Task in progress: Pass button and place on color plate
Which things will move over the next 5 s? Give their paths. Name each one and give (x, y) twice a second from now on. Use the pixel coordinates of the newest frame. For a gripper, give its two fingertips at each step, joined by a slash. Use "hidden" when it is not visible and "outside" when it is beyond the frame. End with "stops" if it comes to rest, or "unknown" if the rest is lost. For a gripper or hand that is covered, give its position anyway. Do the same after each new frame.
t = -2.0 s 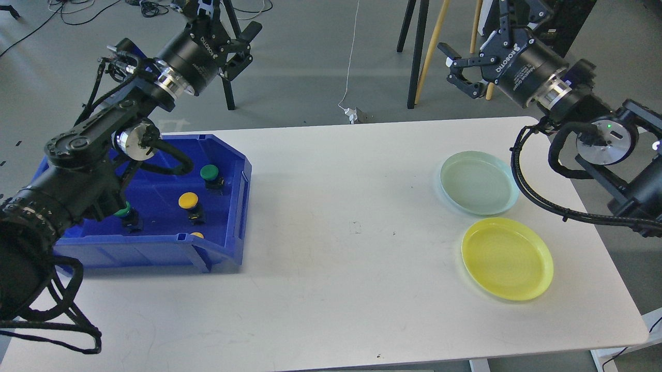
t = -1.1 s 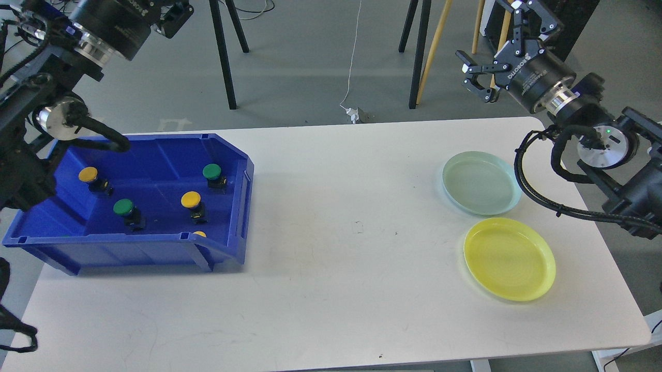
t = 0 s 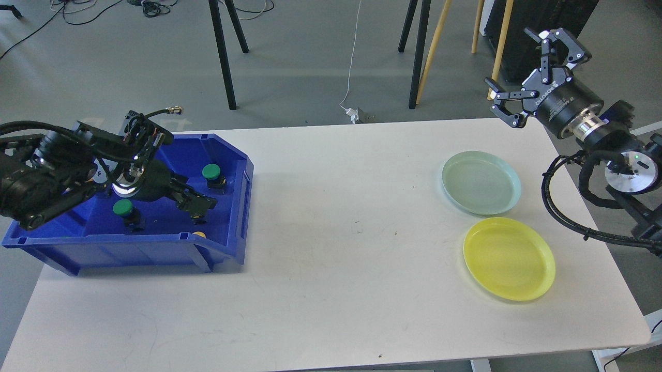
yellow push button: (193, 207) (193, 207) (193, 207) (191, 205) (199, 142) (367, 111) (390, 106) (394, 107) (382, 104) (392, 108) (451, 146)
robot's left gripper: (207, 204)/(179, 184) (206, 206)/(183, 191) (198, 203)/(186, 195) (186, 194)/(185, 193) (193, 118)/(192, 118) (360, 102)/(359, 103) (372, 101)/(371, 102) (373, 104)/(372, 106) (363, 107)/(362, 109) (351, 75)/(342, 100) (303, 71)/(298, 101)
robot's right gripper: (526, 31)/(489, 76) (525, 33)/(488, 78) (525, 40)/(488, 84) (526, 44)/(489, 88) (534, 42)/(496, 89) (471, 105)/(455, 153) (419, 94)/(402, 143) (403, 89)/(391, 122) (397, 100)/(397, 100) (399, 105)/(399, 105) (487, 167)/(487, 167)

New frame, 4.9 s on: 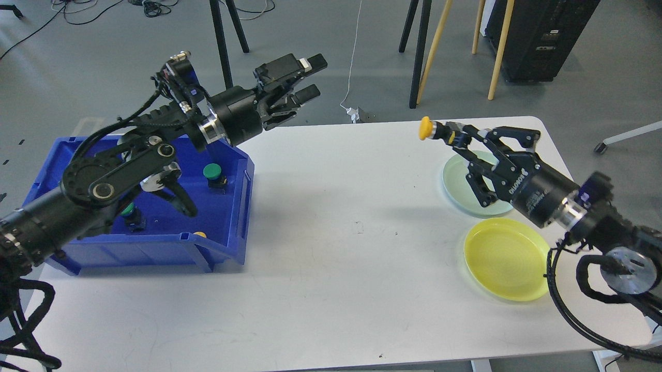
yellow push button: (444, 131) (483, 218) (518, 256) (536, 263) (536, 263) (536, 263) (536, 263) (536, 263) (536, 263) (536, 263) hidden
green push button: (128, 215) (128, 215) (128, 215) (128, 215) (128, 215) (129, 215) (132, 213) (135, 207) (240, 147) (356, 133) (379, 130)
robot's left gripper: (317, 68)/(311, 97) (278, 67)/(265, 91) (171, 164)/(139, 145) (127, 201)/(91, 186) (142, 207)/(108, 192) (137, 213)/(108, 201) (134, 216)/(112, 208) (129, 205)/(126, 204) (197, 136)/(195, 136) (358, 130)/(356, 132) (364, 128)/(363, 129)
robot's right gripper: (462, 139)/(462, 139) (505, 248)/(505, 249) (557, 249)/(515, 274) (582, 115)/(531, 148) (577, 107)/(526, 141) (576, 110)/(525, 144) (574, 120)/(525, 153) (576, 123)/(526, 156) (579, 119)/(534, 157) (443, 115)/(423, 160) (403, 105)/(382, 151)

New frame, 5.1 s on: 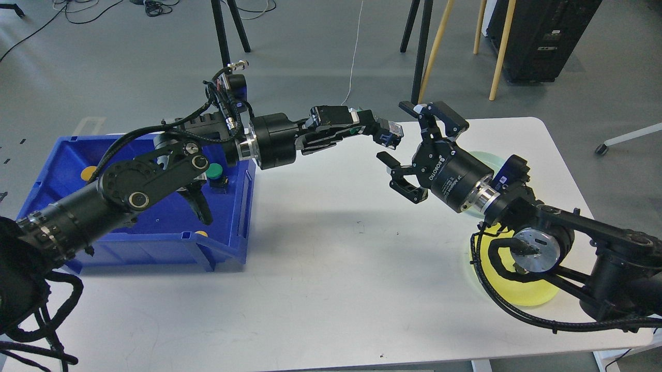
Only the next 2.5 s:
green push button: (380, 129) (374, 122) (374, 122) (428, 117) (474, 171) (479, 178)
robot's left gripper: (363, 125)/(362, 127) (360, 120)/(359, 122) (359, 115)/(345, 135) (350, 86)/(342, 117) (351, 88)/(345, 119) (315, 74)/(312, 109)
robot's right gripper: (399, 105)/(379, 151) (383, 115)/(375, 132) (379, 118)/(379, 119) (431, 117)/(431, 118) (502, 167)/(474, 196) (494, 68)/(458, 104)

